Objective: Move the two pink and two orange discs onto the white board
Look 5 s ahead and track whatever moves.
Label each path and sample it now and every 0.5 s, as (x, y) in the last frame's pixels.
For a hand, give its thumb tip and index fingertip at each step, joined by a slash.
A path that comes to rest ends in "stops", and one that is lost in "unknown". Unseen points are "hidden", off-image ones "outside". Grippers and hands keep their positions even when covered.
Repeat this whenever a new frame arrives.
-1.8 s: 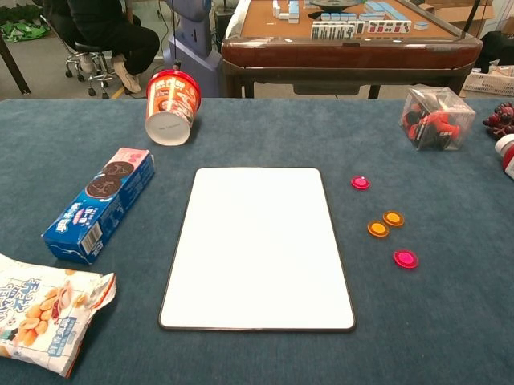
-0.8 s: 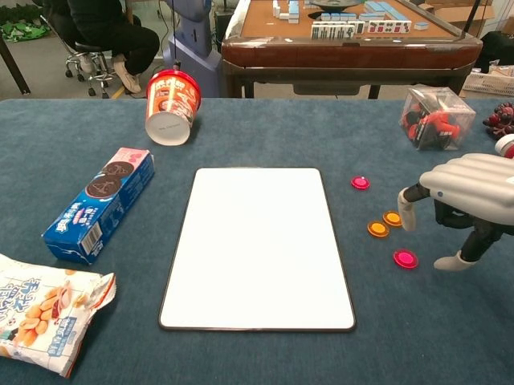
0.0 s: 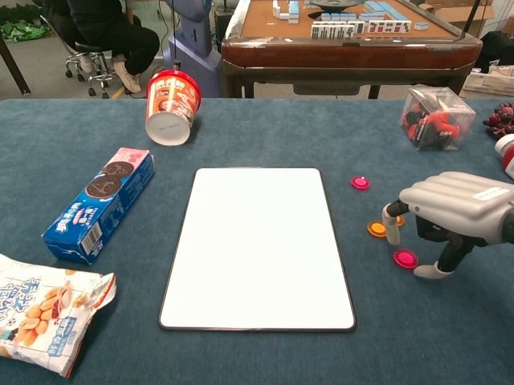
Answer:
pink disc: (406, 258) (405, 258) (400, 252) (356, 247) (317, 257) (308, 263) stops
robot hand: (416, 271)/(394, 243) (411, 271)/(394, 248) (405, 264)/(390, 243) (361, 261)/(346, 238) (332, 269)/(302, 231) (344, 230)/(313, 192) (364, 183)/(345, 159) (370, 185)/(355, 160) (368, 194)/(356, 170) (366, 193)/(358, 176) (365, 193)/(359, 177)

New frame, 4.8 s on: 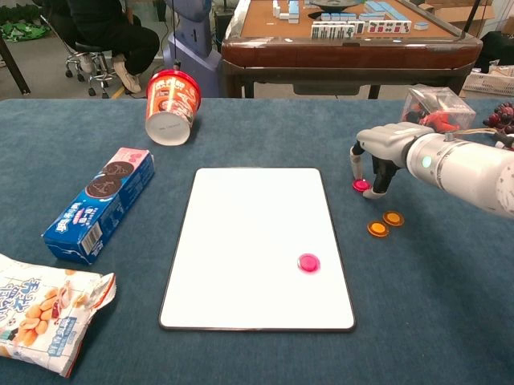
pink disc: (361, 185) (361, 183) (336, 184) (309, 204) (298, 216) (296, 220) stops
orange disc: (378, 229) (378, 229) (378, 229) (378, 229) (378, 229) (378, 229) (378, 229) (378, 229) (378, 229) (376, 228) (360, 214)
robot hand: (365, 194)/(358, 178) (365, 190)/(359, 175) (340, 193)/(332, 176) (315, 214)/(304, 196) (312, 224)/(290, 191) (347, 217)/(322, 183) (380, 223)/(355, 194) (390, 238)/(365, 212) (389, 242)/(369, 219) (381, 240)/(366, 220) (364, 226)/(351, 207)

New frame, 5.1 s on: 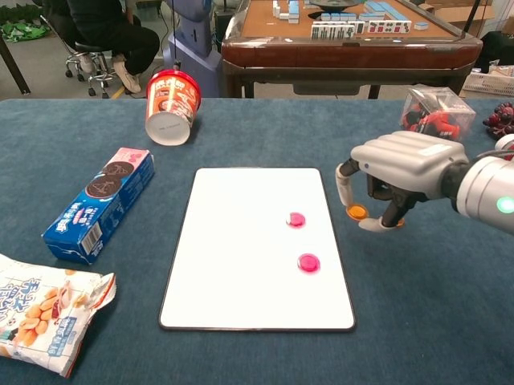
orange disc: (357, 212) (289, 219) (235, 244) (222, 257) (218, 264) stops
robot hand: (361, 224)/(348, 205) (295, 232)/(279, 211) (242, 257)/(225, 236) (232, 271)/(205, 241) (245, 261)/(209, 221) (301, 223)/(269, 185) (367, 207)/(341, 177) (397, 220)/(373, 195) (401, 227)/(382, 205) (398, 229)/(384, 211) (397, 226)/(385, 209)

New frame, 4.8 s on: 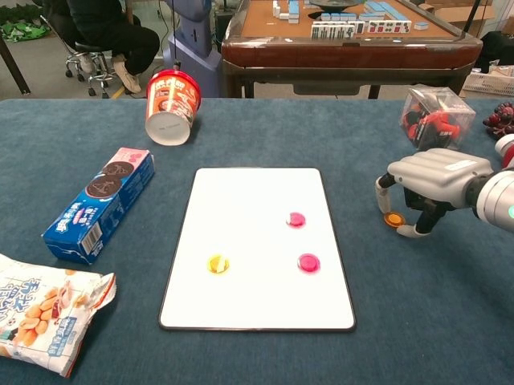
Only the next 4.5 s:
orange disc: (394, 219) (392, 211) (314, 200) (258, 197) (237, 200) (234, 221) stops
robot hand: (398, 229)/(385, 212) (395, 221)/(383, 204) (318, 212)/(306, 193) (262, 208)/(251, 189) (241, 210)/(231, 192) (237, 223)/(221, 194) (263, 201)/(243, 169) (366, 161)/(348, 124) (492, 135)/(478, 95) outside

